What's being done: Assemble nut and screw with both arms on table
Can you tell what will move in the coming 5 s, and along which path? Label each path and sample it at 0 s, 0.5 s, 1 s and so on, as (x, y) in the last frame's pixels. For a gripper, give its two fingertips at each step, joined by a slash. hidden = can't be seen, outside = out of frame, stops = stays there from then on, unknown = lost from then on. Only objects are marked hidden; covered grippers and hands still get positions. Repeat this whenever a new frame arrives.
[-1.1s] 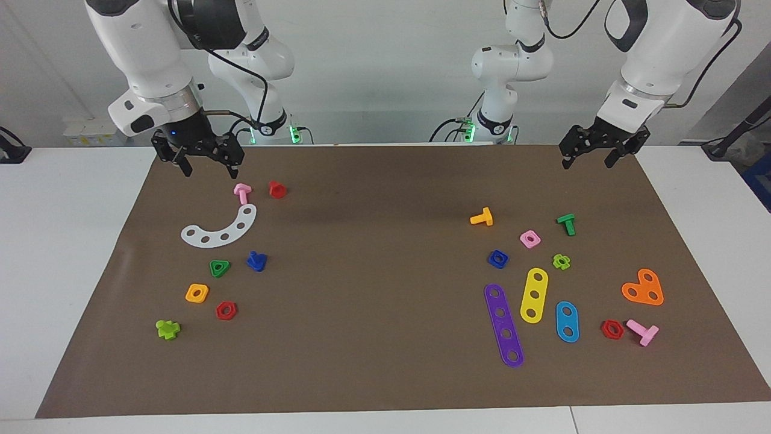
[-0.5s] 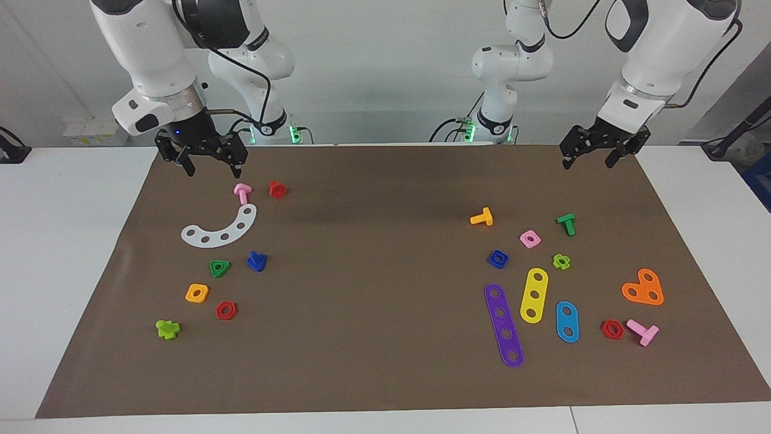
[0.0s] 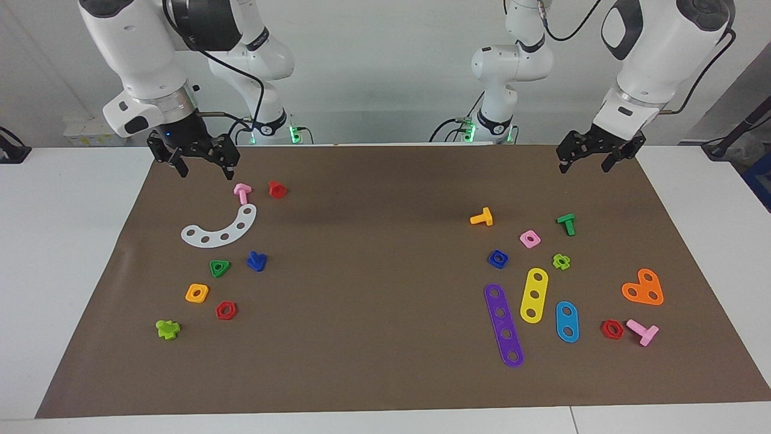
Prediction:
blue screw: (257, 262) (257, 262) (257, 262) (257, 262) (257, 262) (258, 262) (278, 261) (337, 251) (375, 238) (384, 233) (384, 234)
blue nut: (498, 259) (498, 259) (498, 259) (498, 259) (498, 259) (498, 259) (498, 258) (500, 254) (491, 248) (464, 244) (423, 237)
robot's left gripper: (566, 169)/(606, 167) (543, 210)/(579, 210) (505, 242)/(539, 246) (487, 249)/(518, 261) (486, 252)/(514, 267) (486, 252)/(511, 266) (491, 255)/(506, 264) (494, 251)/(510, 257) (484, 245)/(501, 246) (454, 242)/(471, 241) (416, 240)/(433, 238)
robot's right gripper: (186, 174)/(229, 176) (200, 196)/(240, 197) (215, 222)/(251, 222) (230, 247)/(263, 245) (246, 256)/(275, 252) (250, 257)/(263, 255) (268, 259)/(275, 258) (334, 248)/(341, 248) (377, 228)/(384, 228) (379, 229)/(390, 228) (337, 222)/(371, 224)

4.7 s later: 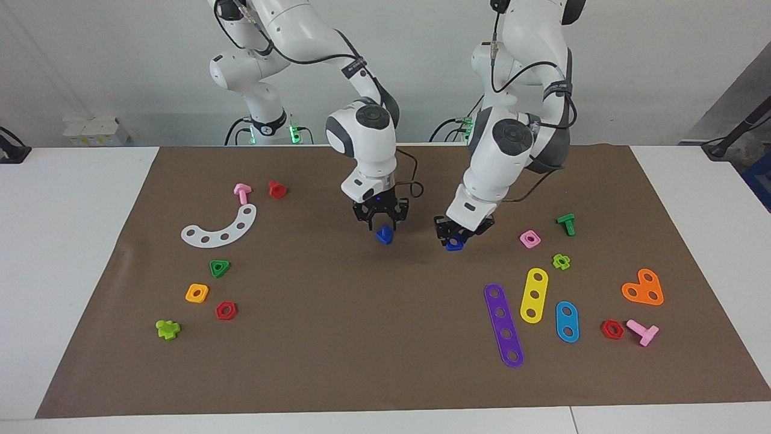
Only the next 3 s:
blue nut: (454, 244) (403, 233) (393, 230) (385, 228) stops
robot's left gripper: (445, 244)/(462, 242) (394, 235)/(410, 232) (379, 229)/(395, 228) (377, 229)/(392, 227) (374, 232)/(398, 229) (423, 231)/(455, 223) (516, 190)/(551, 185)
robot's right gripper: (372, 229)/(393, 229) (303, 209)/(339, 212) (224, 182)/(264, 185) (202, 163)/(244, 165) (201, 170)/(244, 168) (197, 175)/(240, 174) (190, 177)/(234, 177)

